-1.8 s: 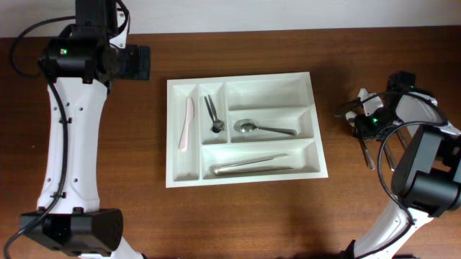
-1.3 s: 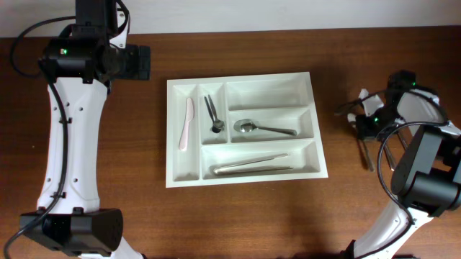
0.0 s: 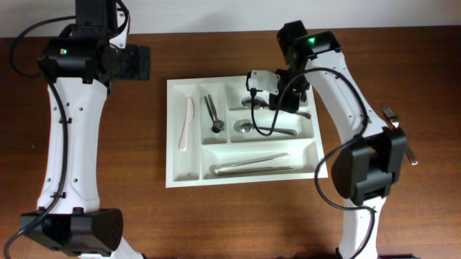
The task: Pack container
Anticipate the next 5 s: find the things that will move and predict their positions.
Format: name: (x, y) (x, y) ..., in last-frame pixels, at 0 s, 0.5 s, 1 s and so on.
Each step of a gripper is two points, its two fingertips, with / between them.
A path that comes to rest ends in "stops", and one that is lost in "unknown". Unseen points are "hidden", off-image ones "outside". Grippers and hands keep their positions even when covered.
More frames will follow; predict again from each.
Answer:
large metal spoon: (275, 109) (275, 126) (265, 129) stops
metal fork: hidden (383, 140) (383, 140) (383, 140) (383, 140) (382, 140) (377, 138) (369, 129) (342, 98) (293, 75) (263, 66)
right gripper: (282, 112)/(283, 108) (280, 128)/(281, 124) (274, 135)/(277, 121) (329, 105)/(337, 99) (363, 100)/(374, 98) (371, 120)/(381, 118) (372, 125)/(379, 125) (368, 120)/(372, 120) (342, 88)/(346, 88) (297, 70)/(299, 73) (271, 63)/(272, 68)

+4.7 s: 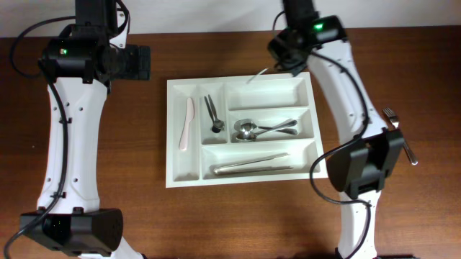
metal fork: (273, 66) (264, 71) (266, 81) (266, 89) (267, 94) stops
metal fork: (401, 135) (401, 135) (401, 135) (401, 135) (401, 135) (401, 135) (401, 135) (401, 135) (401, 134) (397, 133) (375, 113)
right gripper: (279, 63)/(281, 67) (271, 68)/(272, 72) (272, 78)/(272, 82) (272, 84)/(273, 90) (283, 82)/(285, 90) (348, 82)/(351, 92) (404, 92)/(411, 98) (410, 108)/(420, 109) (396, 121)/(405, 119) (391, 124)/(398, 123) (375, 104)/(379, 105)

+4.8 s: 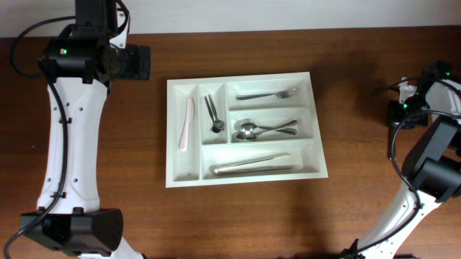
metal fork: (392, 132) (349, 85) (292, 68) (261, 79) (267, 94) (265, 104) stops
right gripper: (390, 123)/(395, 123) (352, 76)/(356, 78) (297, 61)/(300, 65) (266, 75)/(268, 80) (273, 87)/(274, 92) (271, 75)/(274, 83) (288, 51)/(291, 65) (298, 40)/(300, 58) (298, 40)/(300, 58) (360, 43)/(362, 70) outside

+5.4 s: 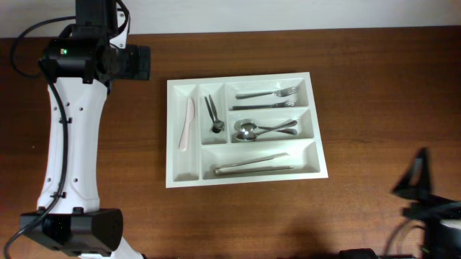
left gripper: (109, 88)/(109, 45) (109, 88)/(109, 45) (109, 88)/(109, 45) (109, 88)/(109, 45) (109, 88)/(109, 45) (109, 88)/(109, 45) (107, 89)/(107, 45) (75, 113)/(42, 100) (74, 147)/(17, 155) (108, 180)/(46, 185) (126, 180)/(68, 183)
right gripper: (424, 148)/(460, 162) (355, 152)/(400, 162) (341, 154)/(381, 162) (339, 154)/(379, 162) (335, 155)/(376, 161) (324, 158)/(366, 157) (320, 160)/(362, 156) stops

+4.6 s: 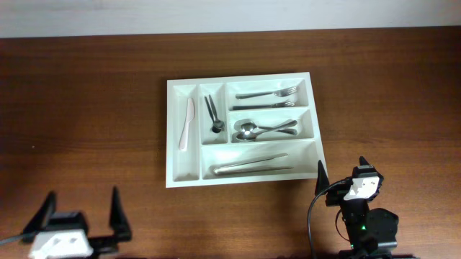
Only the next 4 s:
left gripper: (115, 186)/(52, 191) (129, 178)/(72, 181) (143, 170)/(93, 171) (156, 161)/(113, 161) stops

